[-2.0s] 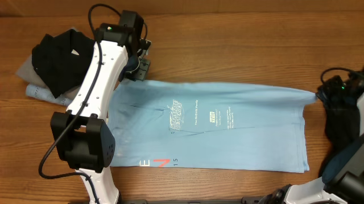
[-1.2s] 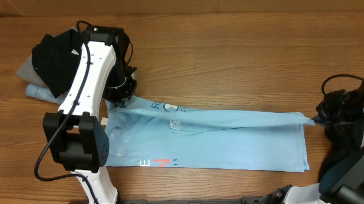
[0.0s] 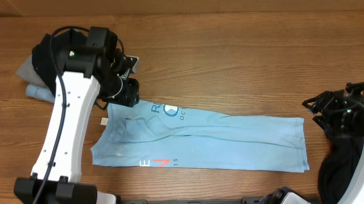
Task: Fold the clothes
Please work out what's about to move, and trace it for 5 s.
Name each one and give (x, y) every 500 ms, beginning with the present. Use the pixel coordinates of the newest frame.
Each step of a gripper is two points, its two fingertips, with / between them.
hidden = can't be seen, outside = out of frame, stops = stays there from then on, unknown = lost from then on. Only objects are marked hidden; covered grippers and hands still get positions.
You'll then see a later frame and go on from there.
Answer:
light blue t-shirt: (196, 140) (196, 140) (196, 140) (196, 140) (195, 139) (196, 140) (200, 144) (199, 147) (199, 147) (195, 146) (196, 143)
robot's left gripper: (128, 100)/(140, 102) (150, 114)/(159, 117) (155, 129)/(155, 130) (160, 141)/(162, 141) (159, 145)/(161, 145) (131, 118)/(145, 119) (141, 142)/(141, 142) (133, 140)/(143, 140) (122, 135)/(122, 135) (106, 120)/(107, 120) (133, 114)/(137, 114)
robot's right gripper: (303, 103)/(313, 117) (300, 104)/(310, 117) (300, 104)/(311, 117) (301, 103)/(311, 115) (302, 102)/(312, 115) (302, 102)/(312, 115) (302, 102)/(312, 115) (302, 102)/(313, 115) (303, 101)/(313, 114) (302, 102)/(307, 109) (284, 123)/(284, 123)

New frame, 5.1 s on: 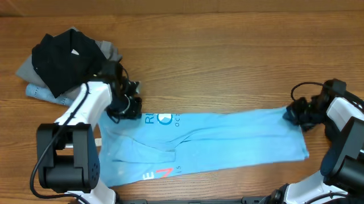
light blue t-shirt: (196, 143) (200, 138) (200, 138) (200, 138) (196, 119) (192, 119) (191, 119) (190, 118) (201, 116) (210, 114) (192, 113)
robot's left gripper: (137, 117)/(140, 117) (143, 107)/(146, 107) (139, 102)/(141, 102) (134, 129)/(134, 129) (135, 91)/(136, 91) (119, 87)/(133, 86) (109, 71)/(128, 71) (106, 72)/(126, 71) (104, 74)/(124, 74) stops
robot's right gripper: (285, 115)/(285, 115) (286, 104)/(286, 104) (287, 105)/(288, 107) (285, 106)/(287, 108) (286, 103)/(288, 107) (308, 112)/(316, 126) (294, 119)/(301, 129) (282, 122)/(282, 123) (310, 113)/(310, 113) (295, 98)/(295, 98) (230, 94)/(230, 94)

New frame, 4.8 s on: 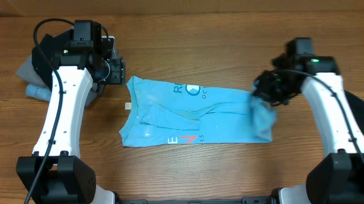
light blue t-shirt: (196, 113) (187, 113) (183, 113) (183, 113) (183, 113) (183, 113) (183, 113) (181, 114) (159, 114) (158, 114) (164, 114)
robot's left gripper: (103, 76)/(124, 76) (103, 76)/(124, 76) (103, 76)/(124, 76) (101, 88)/(124, 87) (87, 98)/(110, 95) (106, 108)/(127, 104) (121, 108)/(138, 104) (149, 106)/(153, 106) (122, 106)/(123, 106) (176, 100)/(185, 101) (143, 87)/(162, 89)
robot's right gripper: (253, 95)/(253, 95) (210, 97)/(210, 97) (179, 98)/(186, 101) (198, 100)/(200, 101) (179, 127)/(179, 127) (190, 107)/(190, 107) (227, 94)/(228, 94) (227, 95)/(228, 95) (240, 93)/(241, 93) (250, 92)/(251, 92) (249, 92)/(252, 93)

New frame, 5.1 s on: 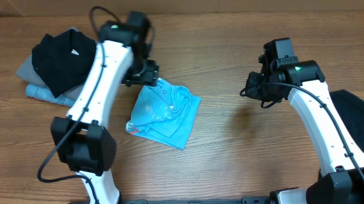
light blue t-shirt: (165, 114) (166, 115) (166, 116) (166, 117) (166, 119) (168, 119) (181, 118) (189, 119) stops
robot's left gripper: (133, 84)/(154, 85) (141, 99)/(156, 99) (163, 112)/(166, 112) (162, 122)/(171, 122) (144, 89)/(158, 89) (141, 93)/(156, 94) (142, 100)/(156, 101) (164, 118)/(173, 119) stops
robot's right gripper: (249, 92)/(252, 93) (249, 93)/(251, 94) (249, 93)/(252, 94) (241, 82)/(248, 84) (188, 101)/(194, 100) (168, 114)/(176, 113) (194, 111)/(194, 111) (190, 103)/(202, 102) (192, 102)/(196, 102) (218, 98)/(218, 98) (189, 90)/(198, 92)

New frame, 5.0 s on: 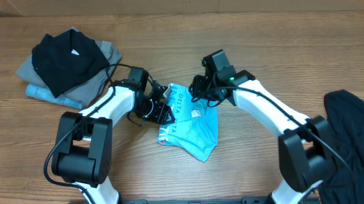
light blue t-shirt: (190, 120) (190, 120) (191, 118) (191, 118) (197, 121) (198, 123) (199, 124) (200, 126) (199, 126) (193, 127) (191, 124)
robot's left gripper: (164, 119)/(174, 121) (163, 119)/(174, 121) (163, 119)/(173, 121) (162, 119)/(174, 121) (153, 123)/(164, 122) (173, 128)/(174, 128) (158, 148)/(158, 148) (160, 135)/(165, 133) (165, 125)/(174, 125) (160, 127)/(162, 127) (174, 139)/(174, 139)
robot's right gripper: (189, 90)/(198, 92) (194, 97)/(194, 97) (222, 90)/(230, 92) (213, 102)/(223, 103) (222, 120)/(224, 121) (217, 96)/(217, 96) (215, 110)/(215, 110) (221, 117)/(221, 117) (218, 108)/(218, 108) (215, 103)/(215, 103) (214, 111)/(214, 111)

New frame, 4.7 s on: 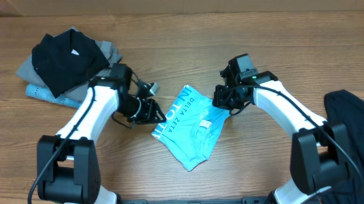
light blue t-shirt: (192, 126) (191, 123) (190, 120) (190, 120) (191, 120) (195, 121) (194, 122) (194, 122) (188, 119) (143, 78) (90, 52)
robot's left gripper: (160, 121)/(165, 120) (170, 140)/(171, 140) (154, 91)/(165, 89) (146, 123)/(167, 118) (164, 126)/(178, 121) (178, 128)/(188, 123) (164, 126)/(179, 115) (178, 126)/(191, 117) (182, 127)/(183, 127) (156, 78)/(156, 77) (59, 52)/(61, 51)
robot's right gripper: (214, 104)/(214, 104) (216, 116)/(216, 116) (216, 130)/(216, 130) (206, 119)/(206, 119) (206, 122)/(206, 122) (205, 122)/(205, 122) (205, 124)/(205, 124) (204, 125)/(204, 125) (210, 129)/(210, 129) (219, 110)/(219, 110) (220, 113)/(220, 113)

